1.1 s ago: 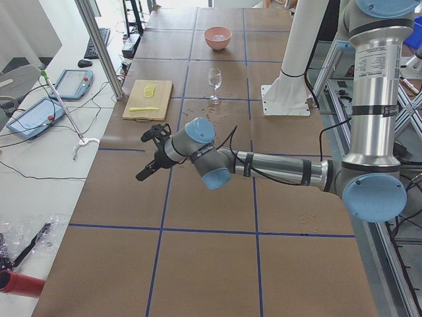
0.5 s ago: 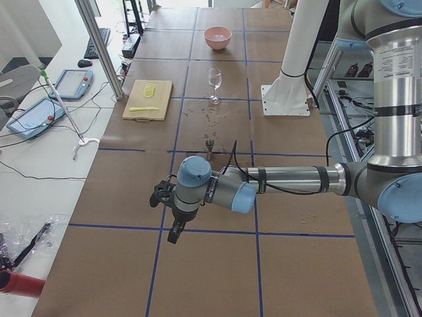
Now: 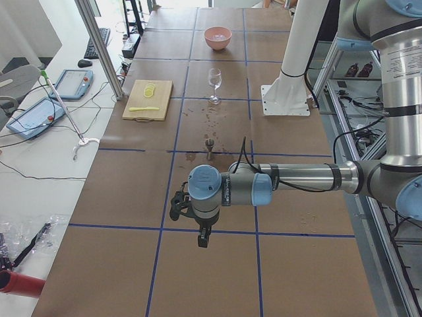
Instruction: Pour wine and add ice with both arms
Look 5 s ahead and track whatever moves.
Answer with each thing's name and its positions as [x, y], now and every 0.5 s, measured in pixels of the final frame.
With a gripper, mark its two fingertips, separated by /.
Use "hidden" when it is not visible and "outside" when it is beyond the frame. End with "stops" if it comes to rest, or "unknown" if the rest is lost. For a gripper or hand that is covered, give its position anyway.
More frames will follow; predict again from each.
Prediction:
clear ice cube: [218, 38] [218, 38] [218, 38] [218, 38] [218, 38] [218, 38] [218, 38] [216, 36] [211, 32] [209, 36] [211, 47]
robot's left gripper: [202, 243]/[208, 219] [204, 233]/[209, 209] [198, 230]/[205, 206] [196, 229]/[203, 205] [194, 228]/[202, 205] [194, 228]/[202, 205] [194, 228]/[202, 205] [194, 228]/[202, 205] [195, 231]/[203, 207] [197, 232]/[204, 208] [200, 232]/[206, 208]
robot's right gripper: outside outside [219, 15]/[219, 10] [220, 30]/[219, 25] [220, 37]/[219, 31] [219, 39]/[218, 34] [219, 40]/[218, 36] [218, 39]/[217, 37] [215, 32]/[215, 31] [207, 33]/[207, 31] [210, 47]/[211, 44]

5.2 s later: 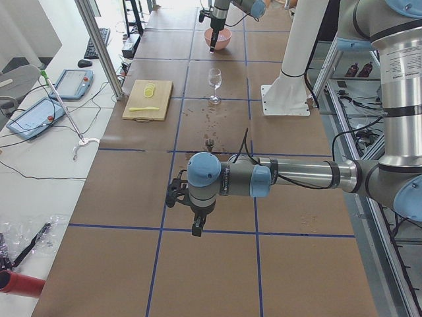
clear ice cube: [212, 52] [214, 63] [215, 71] [215, 76] [215, 81] stops
robot's right gripper: [212, 53]/[212, 50] [213, 65]/[213, 63] [216, 70]/[217, 68] [216, 72]/[218, 67] [209, 65]/[211, 57] [193, 42]/[193, 34] [198, 26]/[195, 18] [215, 17]/[214, 10] [218, 10]/[218, 4] stops

